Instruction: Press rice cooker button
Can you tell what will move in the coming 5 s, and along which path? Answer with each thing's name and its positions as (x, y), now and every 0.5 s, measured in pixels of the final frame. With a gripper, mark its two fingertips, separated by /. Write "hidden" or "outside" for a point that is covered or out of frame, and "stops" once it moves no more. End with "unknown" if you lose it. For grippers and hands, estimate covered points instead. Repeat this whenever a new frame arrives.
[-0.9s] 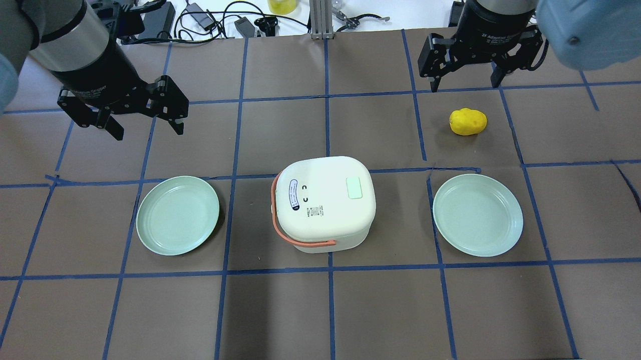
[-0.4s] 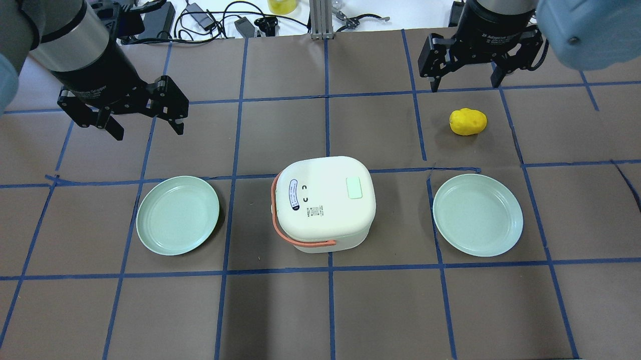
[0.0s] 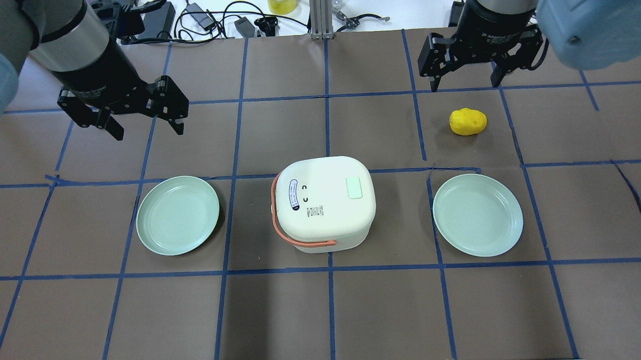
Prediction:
robot's right gripper: (436, 86)/(492, 83) (435, 87)/(491, 84) (424, 86)/(478, 85) (407, 109)/(451, 111) (384, 165)/(389, 165) (365, 183)/(365, 183) (364, 182)/(364, 182) (361, 188)/(361, 188) (359, 190)/(359, 190) (358, 188)/(358, 188) (355, 160)/(380, 159)

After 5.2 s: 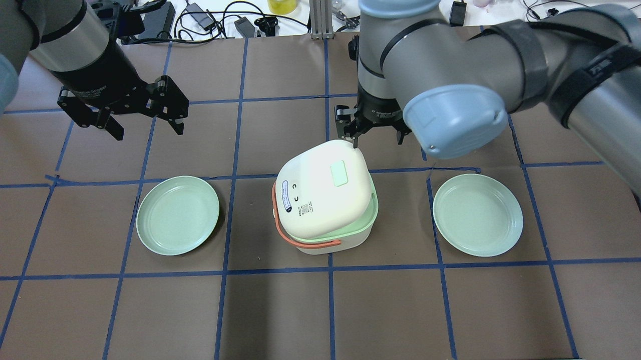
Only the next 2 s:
white rice cooker lid: (324, 188) (282, 184) stops
robot's right gripper: (360, 144)/(395, 141) (410, 97)/(463, 91) (439, 87)/(495, 81) stops

